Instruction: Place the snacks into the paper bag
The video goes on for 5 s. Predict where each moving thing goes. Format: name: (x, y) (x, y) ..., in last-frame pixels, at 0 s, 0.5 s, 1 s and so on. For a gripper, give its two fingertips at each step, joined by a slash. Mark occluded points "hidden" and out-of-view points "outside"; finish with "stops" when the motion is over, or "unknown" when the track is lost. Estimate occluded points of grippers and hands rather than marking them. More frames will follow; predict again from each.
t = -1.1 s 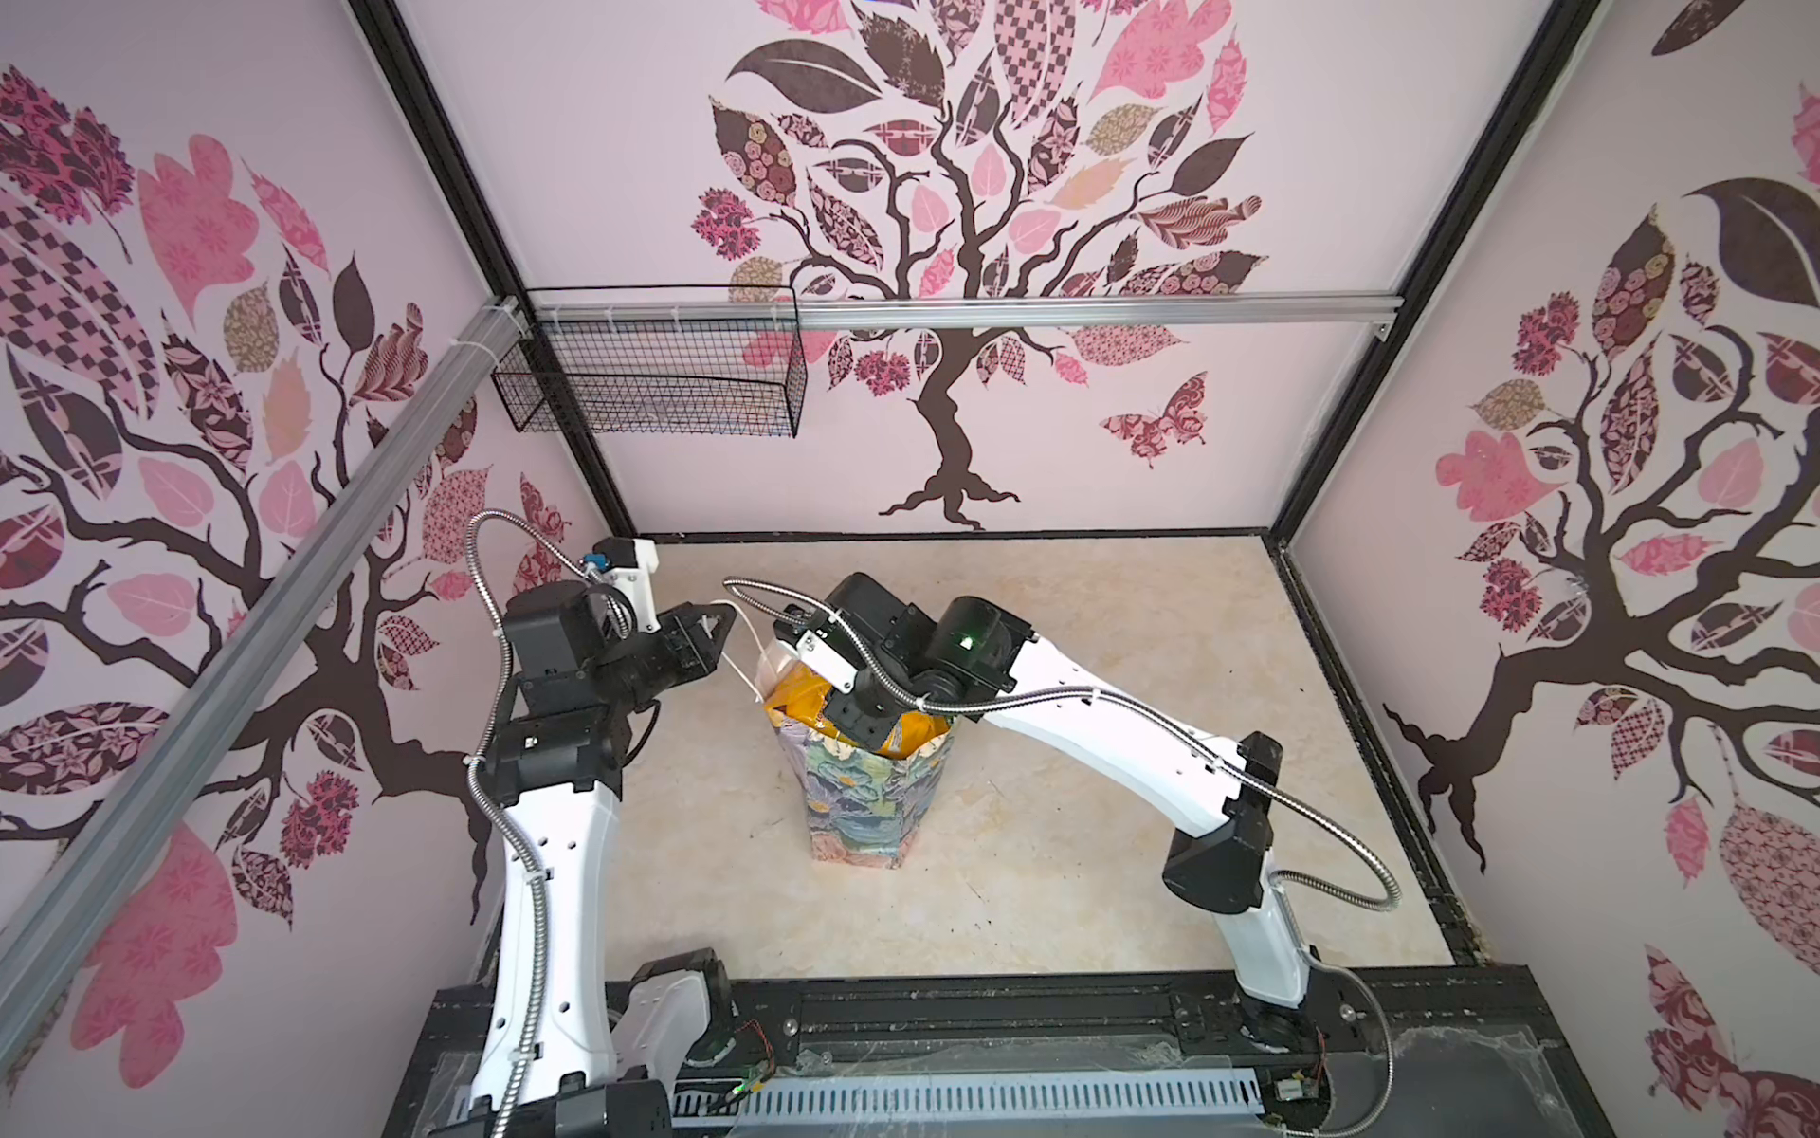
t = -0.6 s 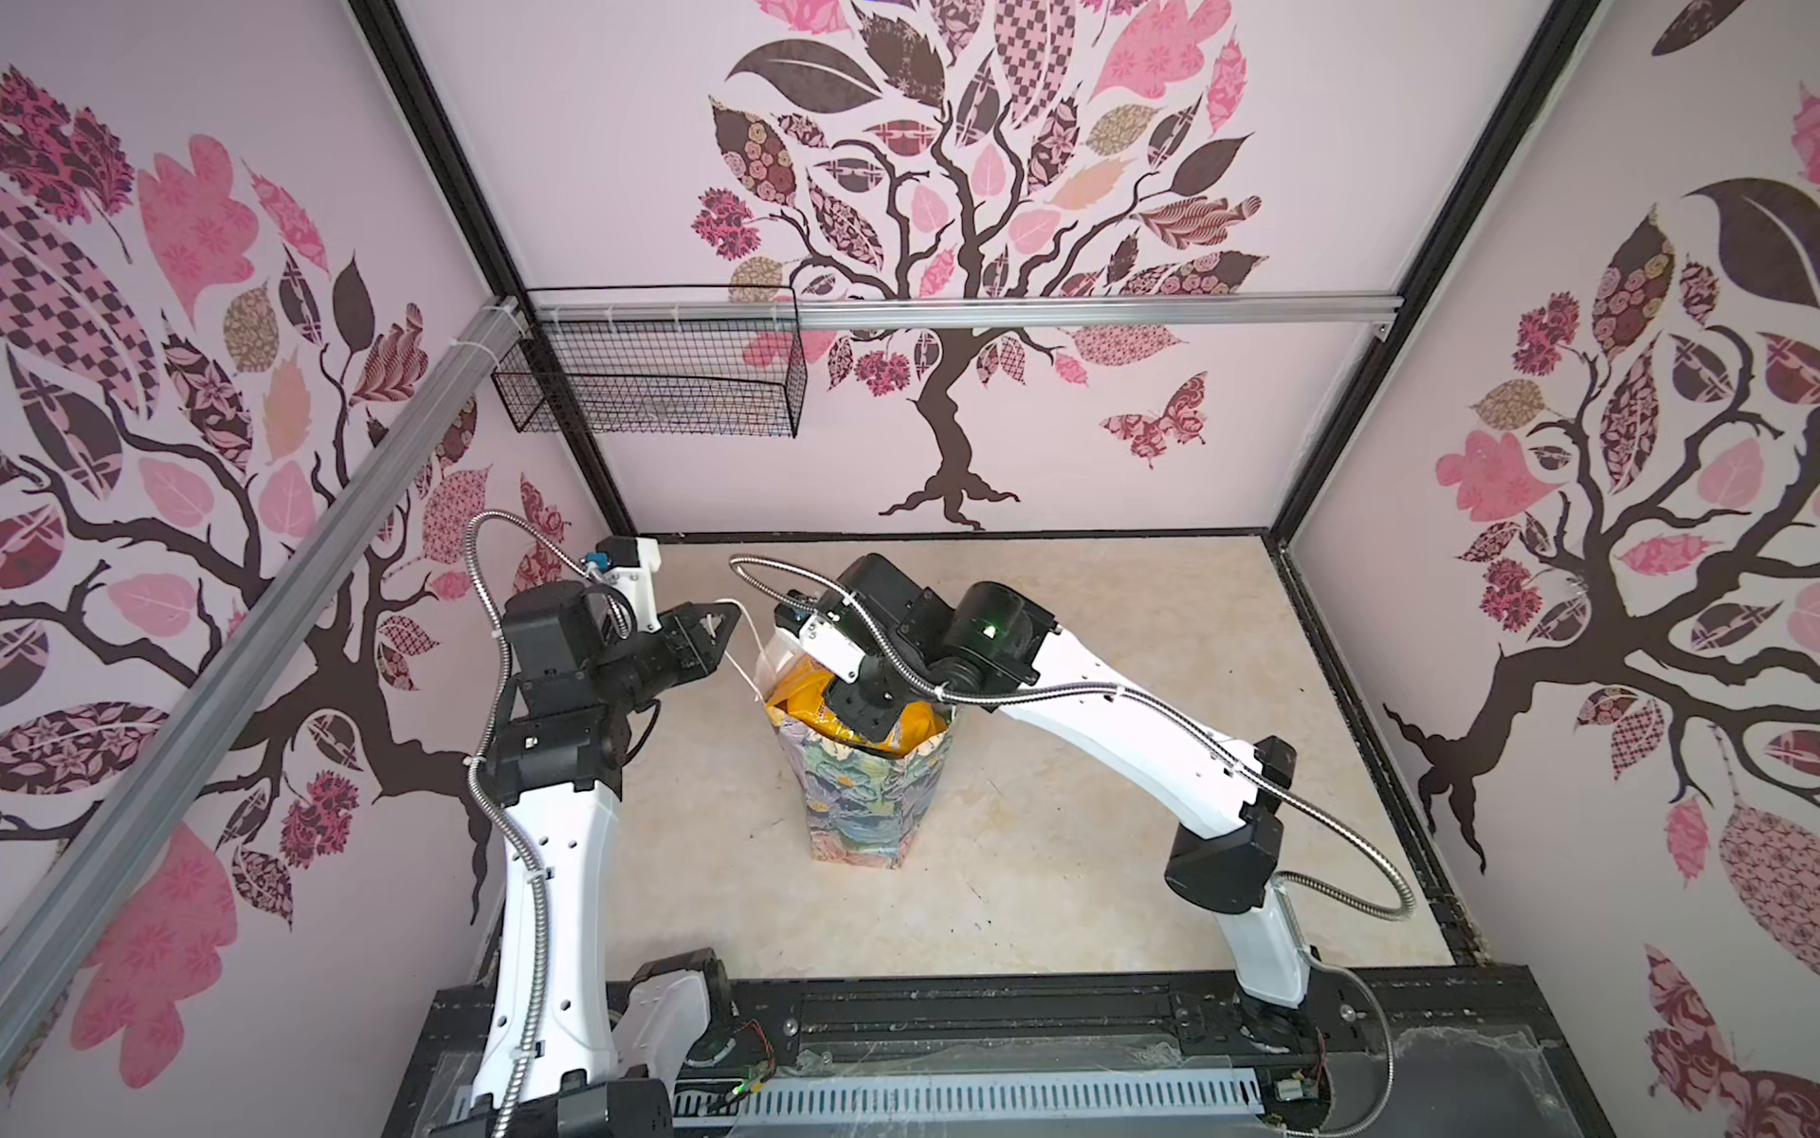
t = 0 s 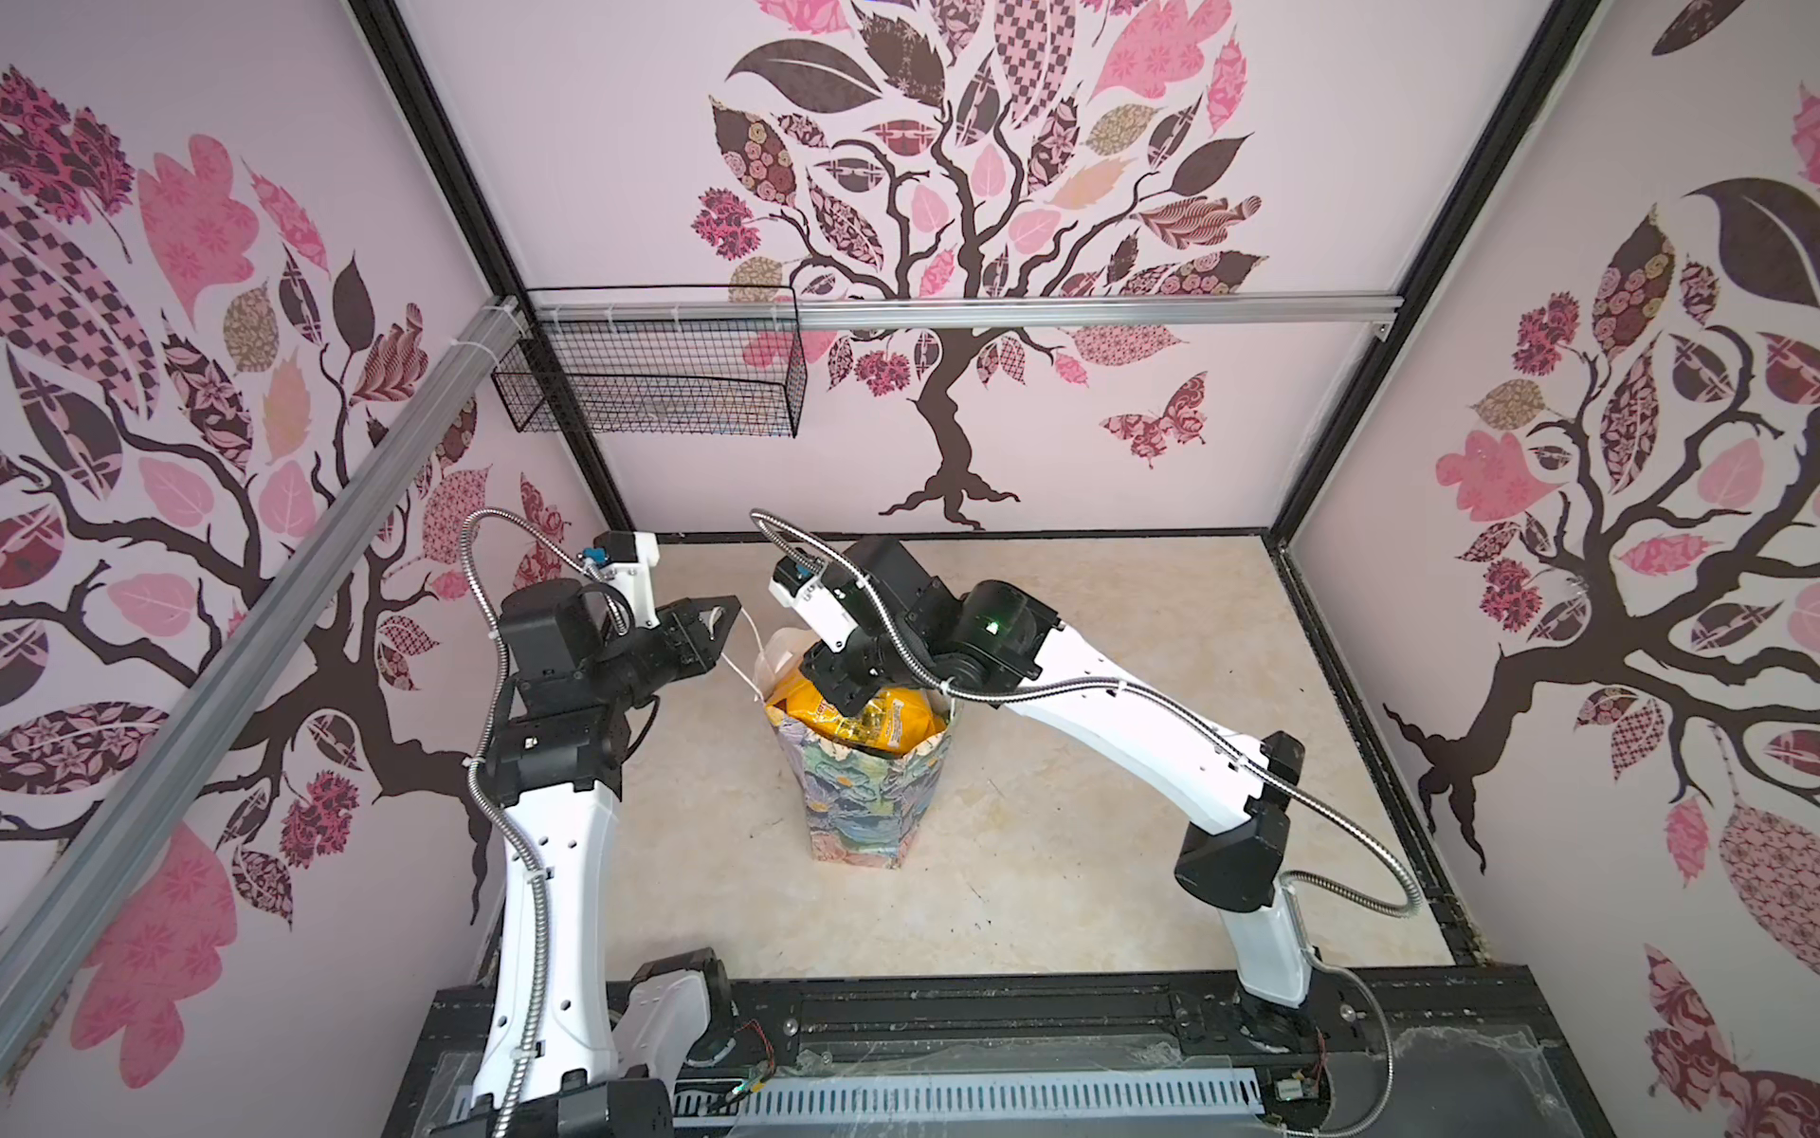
colorful patterned paper bag: (859, 754) (859, 754) (862, 754) (862, 752) (862, 751) (862, 751) (864, 751) (864, 751) (870, 749) (892, 740) (913, 739)
yellow-orange snack packet: (862, 714) (859, 717) (862, 714) (865, 712) (867, 711) (870, 714) (868, 714) (866, 711) (864, 704) (890, 694) (909, 693)
left gripper: (739, 600)/(734, 617) (740, 598)/(737, 615) (749, 604)/(743, 622) (802, 636)/(794, 654) (847, 665)/(838, 685) (879, 714)/(862, 728) (883, 720)/(864, 732) (886, 709)/(866, 719) (893, 680)/(873, 689) (898, 624)/(880, 632) (865, 583)/(848, 596)
right gripper: (830, 700)/(853, 714) (827, 716)/(853, 733) (849, 722)/(873, 739) (900, 693)/(916, 709) (942, 666)/(950, 681) (933, 646)/(941, 663) (939, 650)/(947, 667) (946, 652)/(955, 669) (958, 650)/(966, 667) (986, 642)/(995, 662) (1020, 640)/(1029, 670)

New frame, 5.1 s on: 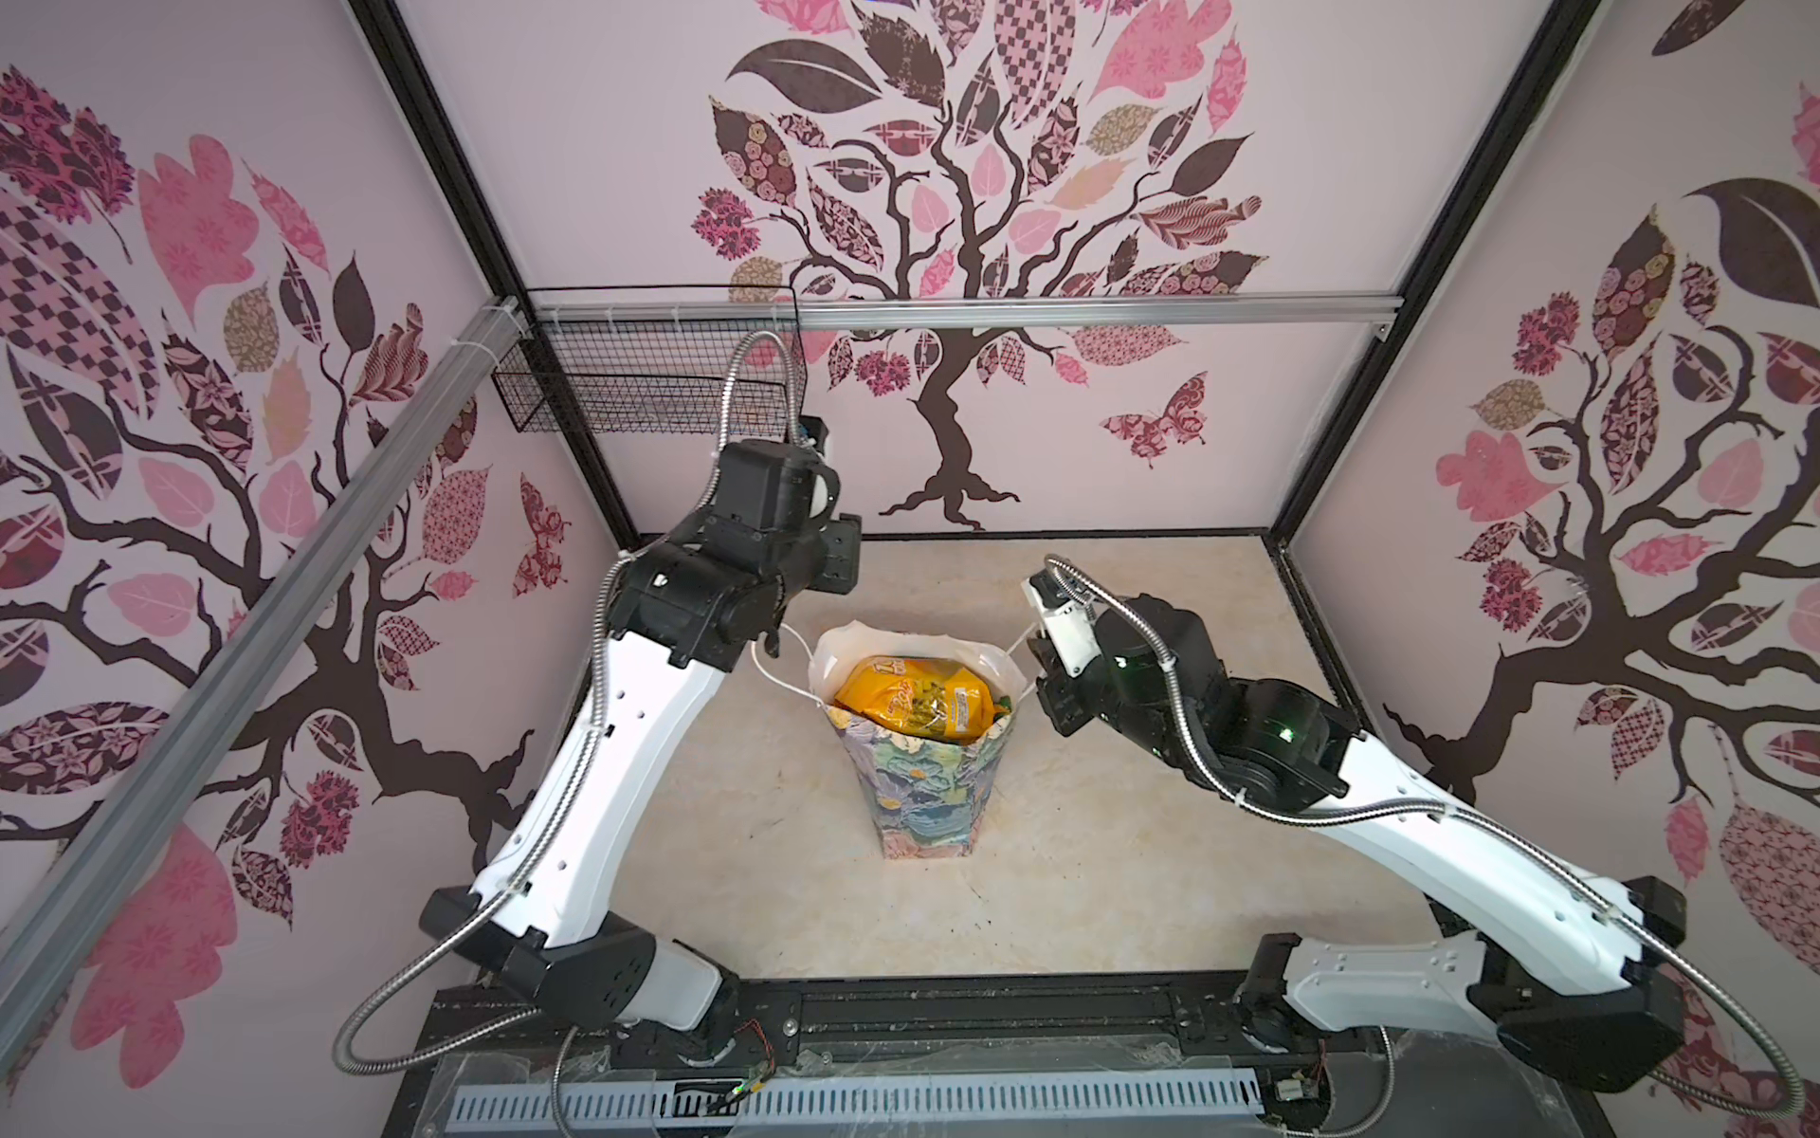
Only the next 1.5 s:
left gripper: (853, 575)/(836, 589) (722, 612)/(725, 643) (748, 714)/(745, 743) (748, 674)/(717, 691)
right gripper: (1029, 640)/(1038, 674) (1086, 629)/(1106, 691) (1209, 714)/(1220, 740) (1186, 703)/(1166, 745)

